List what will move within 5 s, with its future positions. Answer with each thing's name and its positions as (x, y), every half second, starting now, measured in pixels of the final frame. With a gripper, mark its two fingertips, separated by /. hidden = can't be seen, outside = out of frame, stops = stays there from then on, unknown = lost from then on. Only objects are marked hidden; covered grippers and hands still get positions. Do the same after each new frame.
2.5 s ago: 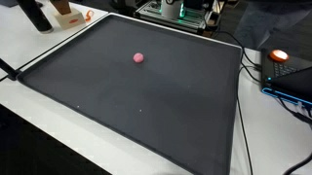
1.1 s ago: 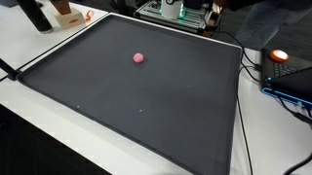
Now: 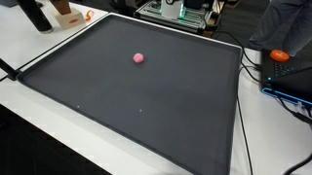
white dough scraper: hidden hidden (165, 1) (165, 1) (163, 2) (151, 13) (145, 30) (151, 45) (153, 53) hidden hidden
gripper: outside outside (164, 6)/(165, 6) (164, 5)/(165, 6) (161, 3)/(162, 3) (150, 14)/(151, 14) (142, 29)/(143, 29) (148, 43)/(149, 43) (149, 51)/(150, 51) (148, 56)/(149, 56) (143, 54)/(144, 54)

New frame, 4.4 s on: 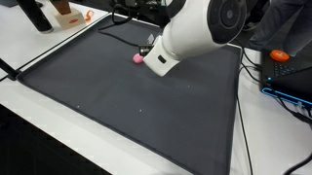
white dough scraper: hidden hidden hidden hidden (121, 56) (120, 52) (118, 51) (114, 50) (115, 52) (117, 45) (119, 43)
gripper: (149, 55)/(149, 55) (144, 54)/(145, 54) (140, 54)/(141, 54) (132, 57)/(132, 57) (121, 60)/(122, 61) (120, 57)/(121, 57) (119, 56)/(119, 56) (116, 55)/(116, 55) (117, 57)/(117, 57) (118, 48)/(118, 49) (119, 48)/(119, 49)

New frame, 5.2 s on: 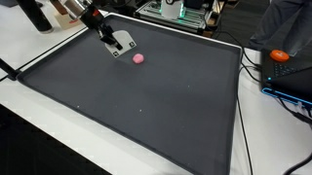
white dough scraper: (120, 43) (124, 42) (126, 41) (129, 40) (133, 37) (140, 31) (147, 23) (148, 19) (147, 17) (143, 30) (137, 46)
gripper: (121, 48)/(121, 49) (125, 47)/(125, 48) (127, 46)/(127, 47) (129, 46)/(129, 46) (134, 43)/(134, 44) (140, 36)/(140, 37) (148, 28)/(148, 28) (148, 22)/(149, 22) (147, 21)/(148, 21) (143, 31)/(144, 32) (139, 48)/(140, 48)

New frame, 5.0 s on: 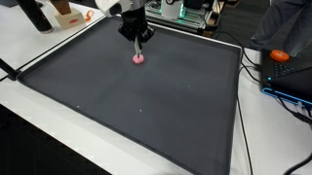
white dough scraper: (137, 46) (133, 55) (134, 57) (135, 58) (135, 58) (134, 55) (134, 54) (134, 54) (137, 56) stops
gripper: (139, 48)/(140, 48) (134, 55)/(135, 55) (135, 57)/(136, 57) (136, 58)/(136, 58) (136, 58)/(136, 58) (135, 56)/(136, 56) (135, 54)/(136, 54) (136, 54)/(136, 54) (138, 56)/(138, 56) (139, 59)/(140, 59) (139, 59)/(139, 59)

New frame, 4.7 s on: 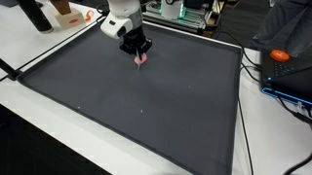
pink play dough: (141, 59) (140, 58) (139, 57) (138, 55) (137, 53) stops
white dough scraper: (138, 58) (138, 57) (137, 54) (135, 51) (133, 47) (132, 44) (135, 43) (135, 35) (139, 30) (140, 30) (148, 30)
gripper: (139, 59)/(140, 59) (138, 58)/(139, 58) (138, 55)/(138, 55) (136, 51)/(136, 51) (133, 46)/(134, 45) (133, 44)/(133, 44) (136, 42)/(136, 42) (136, 37)/(136, 37) (140, 34)/(141, 34) (139, 33)/(140, 33) (147, 32)/(148, 32)

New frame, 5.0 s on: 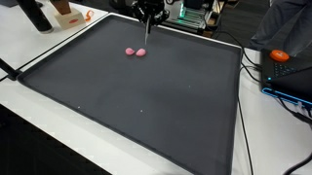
white dough scraper: (148, 30) (155, 37) (159, 42) (154, 46) (145, 50) (139, 52) (136, 52) (129, 48) (122, 44) (112, 42) (110, 43)
gripper: (147, 32)/(148, 32) (154, 37)/(154, 37) (158, 40)/(159, 40) (154, 44)/(154, 44) (145, 47)/(146, 47) (140, 48)/(141, 48) (139, 48)/(139, 48) (129, 47)/(129, 48) (123, 48)/(123, 48) (113, 47)/(113, 47) (112, 47)/(112, 47)

